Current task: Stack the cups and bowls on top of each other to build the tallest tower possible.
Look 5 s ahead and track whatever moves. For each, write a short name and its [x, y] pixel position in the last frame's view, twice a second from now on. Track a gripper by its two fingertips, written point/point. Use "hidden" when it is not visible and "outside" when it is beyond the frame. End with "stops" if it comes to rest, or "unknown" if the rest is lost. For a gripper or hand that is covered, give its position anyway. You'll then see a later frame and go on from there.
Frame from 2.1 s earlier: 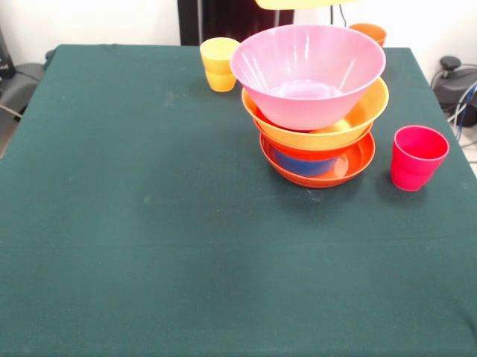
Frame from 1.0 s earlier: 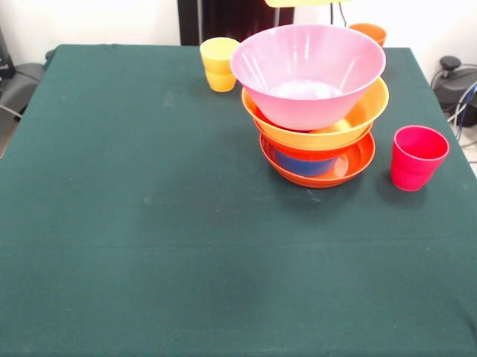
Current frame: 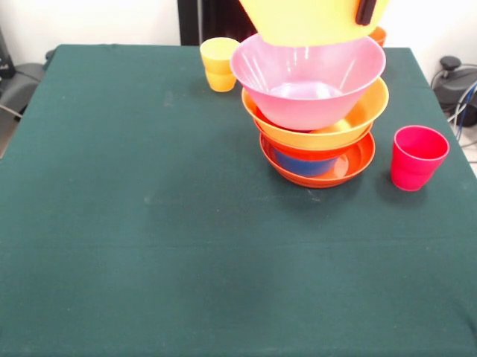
yellow oval container: [312, 1] [307, 22] [303, 30] [302, 33] [300, 36] [303, 71] [306, 83] stops
gripper: [357, 23]/[357, 23] [352, 43]/[352, 43] [348, 51]/[348, 51] [346, 53]/[346, 53] [344, 55]/[344, 55] [349, 70]/[334, 44] [349, 71]/[333, 45] [349, 68]/[334, 43] [359, 44]/[342, 20] [382, 1]/outside outside

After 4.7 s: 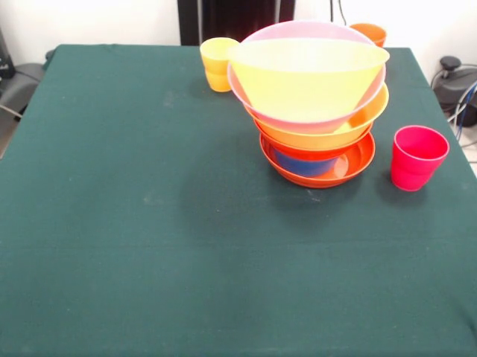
gripper: outside outside [412, 50]/[384, 25] [395, 99]/[370, 72] [389, 116]/[367, 89] [414, 113]/[387, 87] [440, 115]/[411, 89] [472, 141]/[438, 117] outside/[472, 149] outside/[460, 152] [470, 179]/[444, 155]

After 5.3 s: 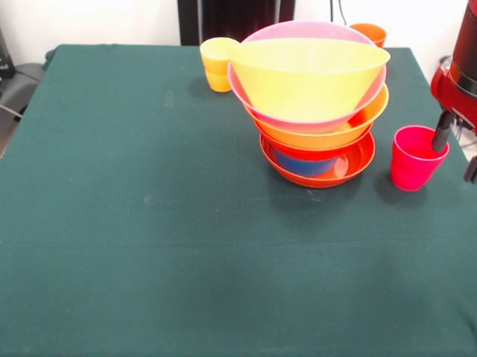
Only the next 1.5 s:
gripper: [468, 178]/[443, 155] [466, 175]/[443, 152] [452, 170]/[432, 147] [426, 166]/[410, 144]

